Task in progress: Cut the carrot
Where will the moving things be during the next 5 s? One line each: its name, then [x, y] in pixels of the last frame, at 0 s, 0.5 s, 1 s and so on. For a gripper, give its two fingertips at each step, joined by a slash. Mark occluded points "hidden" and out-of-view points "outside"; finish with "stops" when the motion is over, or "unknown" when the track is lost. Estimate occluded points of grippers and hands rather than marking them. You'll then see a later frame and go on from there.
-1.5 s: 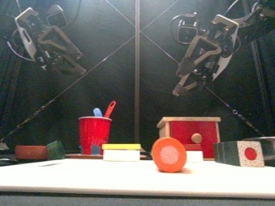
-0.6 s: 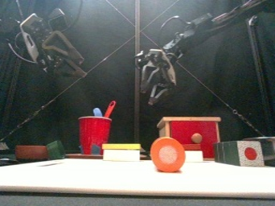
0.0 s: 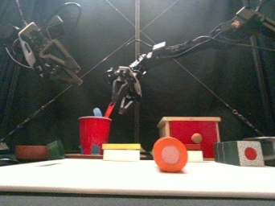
red plastic knife: [102, 126] [104, 123] [105, 119] [107, 115] [124, 89] [140, 63] [151, 58] [156, 67] [153, 67] [153, 70] [163, 87]
left gripper: [79, 70]/[81, 83] [78, 72]/[80, 84] [77, 74]/[79, 86] [76, 76]/[77, 88] [79, 73]/[80, 85] [82, 71]/[82, 83] [95, 66]/[94, 79] [115, 63]/[114, 76] [137, 74]/[136, 84] [143, 80]/[142, 84] [144, 95]/[142, 96]
right gripper: [113, 103]/[120, 114] [114, 99]/[119, 107] [114, 96]/[119, 100] [115, 92]/[118, 93] [134, 67]/[137, 68] [154, 42]/[157, 43] [171, 37]/[173, 39] [183, 45]/[185, 46] [182, 45]/[184, 46] [183, 49]/[185, 50] [202, 71]/[203, 71]

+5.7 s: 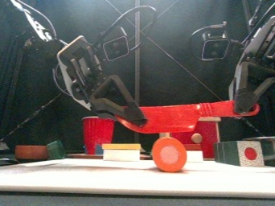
red plastic knife: [183, 117] [179, 126] [176, 136] [173, 149] [170, 142] [172, 114] [188, 82] [245, 113] [266, 146] [263, 155] [260, 165]
orange toy carrot: [169, 155] [169, 154] [166, 154] [159, 154] [155, 154] [164, 154] stops
left gripper: [144, 123]/[142, 120] [141, 134]/[140, 130] [138, 145]/[137, 140] [132, 156]/[131, 151] [130, 150]/[129, 146] [132, 120]/[131, 117] [139, 90]/[139, 96] [142, 87]/[142, 103] [145, 87]/[144, 104] stops
right gripper: [239, 111]/[236, 110] [237, 122]/[234, 120] [235, 135]/[232, 132] [232, 150]/[229, 146] [230, 142]/[227, 138] [230, 116]/[227, 114] [245, 78]/[241, 77] outside outside outside outside

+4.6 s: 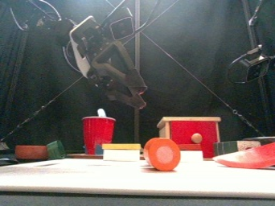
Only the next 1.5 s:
red plastic knife: [262, 156] [260, 166] stops
left gripper: [145, 89]/[144, 106] [145, 89]/[144, 105] [115, 63]/[119, 81] [104, 53]/[107, 74]
right gripper: outside outside [273, 80]/[254, 94] [251, 54]/[241, 93]

